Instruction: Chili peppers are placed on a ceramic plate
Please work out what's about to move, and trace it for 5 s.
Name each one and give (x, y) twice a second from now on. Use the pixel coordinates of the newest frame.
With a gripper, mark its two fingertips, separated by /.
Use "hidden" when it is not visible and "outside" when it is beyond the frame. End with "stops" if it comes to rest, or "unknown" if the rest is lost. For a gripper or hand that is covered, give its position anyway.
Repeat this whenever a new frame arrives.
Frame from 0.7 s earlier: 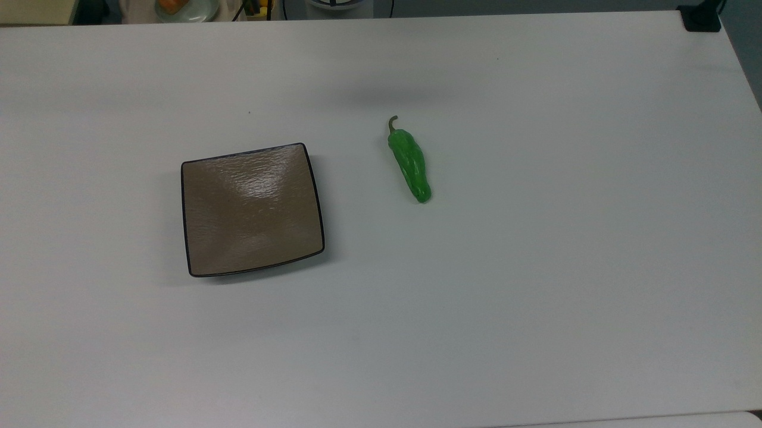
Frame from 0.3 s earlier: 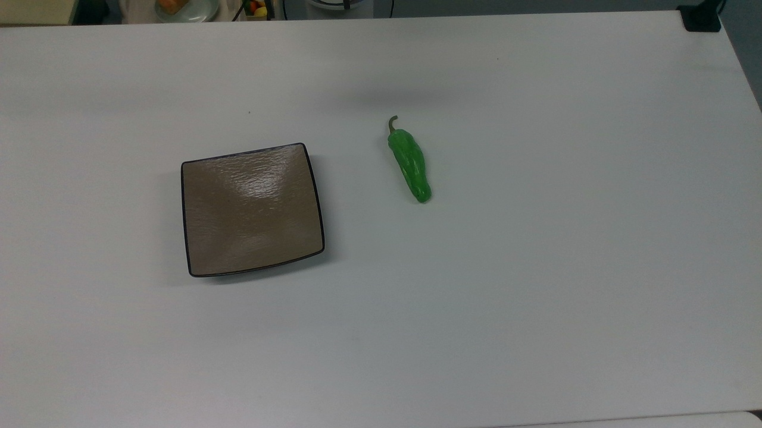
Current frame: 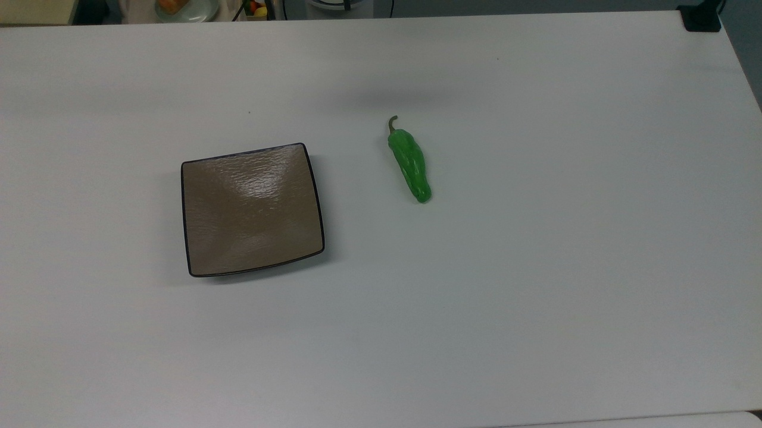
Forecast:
green chili pepper: (410, 162) (410, 162) (410, 162) (410, 162) (410, 162) (410, 162) (410, 162) (412, 161) (416, 140) (398, 97) (338, 89)
black two-finger robot gripper: outside (341, 36)/(410, 19) (400, 68)/(466, 53) (439, 119)/(500, 105) (423, 149)/(479, 137) (399, 165)/(451, 155) (392, 169)/(437, 161) (400, 171)/(429, 163) (405, 151)/(430, 143) (388, 111)/(414, 102) (327, 102)/(354, 93)

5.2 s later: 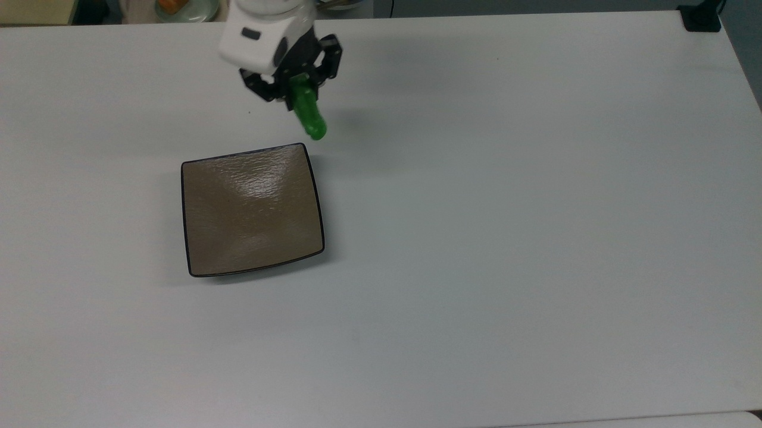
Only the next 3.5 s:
green chili pepper: (301, 96) (263, 155) (256, 200) (249, 228) (243, 227) stops
black two-finger robot gripper: (290, 109)/(317, 101) (250, 167)/(277, 159) (245, 210)/(272, 203) (230, 227)/(283, 215) (227, 204)/(289, 190) (259, 97)/(326, 85) outside (314, 25)/(386, 17)

